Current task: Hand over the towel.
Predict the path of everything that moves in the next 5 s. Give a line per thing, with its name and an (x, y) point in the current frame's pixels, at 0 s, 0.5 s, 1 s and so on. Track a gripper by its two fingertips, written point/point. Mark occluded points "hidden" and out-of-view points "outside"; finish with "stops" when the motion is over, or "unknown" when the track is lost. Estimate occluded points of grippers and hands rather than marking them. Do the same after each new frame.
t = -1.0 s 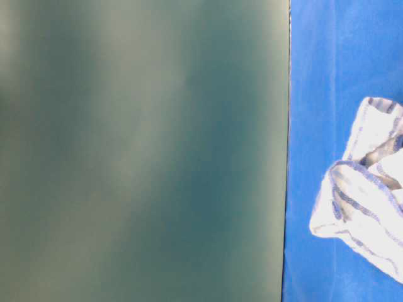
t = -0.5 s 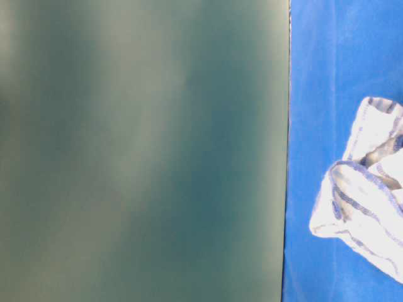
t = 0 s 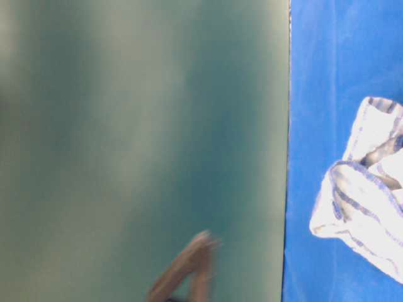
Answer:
white towel with blue stripes: (372, 192) (382, 189) (297, 192) (212, 196) (127, 200) (129, 199) (132, 206) (142, 239) (145, 248) (153, 247) (159, 231)
left gripper: (215, 240)/(207, 233) (382, 194)/(358, 194) (269, 202)/(255, 203) (155, 210)/(151, 211) (42, 219)/(47, 220) (43, 216)/(48, 219) (43, 216)/(48, 219) (43, 217)/(48, 219) (44, 217)/(50, 219) (47, 216)/(55, 219) (30, 278)/(38, 280)
right gripper: outside outside outside outside outside outside (121, 136)/(117, 123) (140, 263)/(135, 240) (151, 287)/(145, 265) (156, 276)/(152, 265) (157, 247)/(154, 239)

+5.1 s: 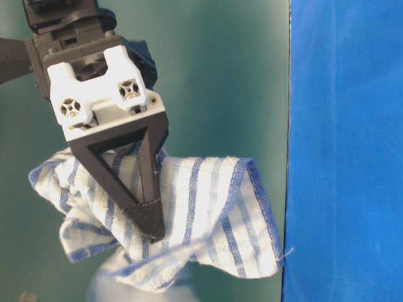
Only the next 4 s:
white towel with blue stripes: (161, 226) (258, 217) (343, 196) (378, 195) (376, 192) (373, 188) stops
right gripper: (157, 240)/(154, 233) (171, 232)/(168, 225) (345, 215)/(343, 208) (402, 207)/(402, 199) (349, 198)/(349, 189) (260, 180)/(261, 171) (123, 141)/(133, 136) (94, 111)/(105, 104) outside

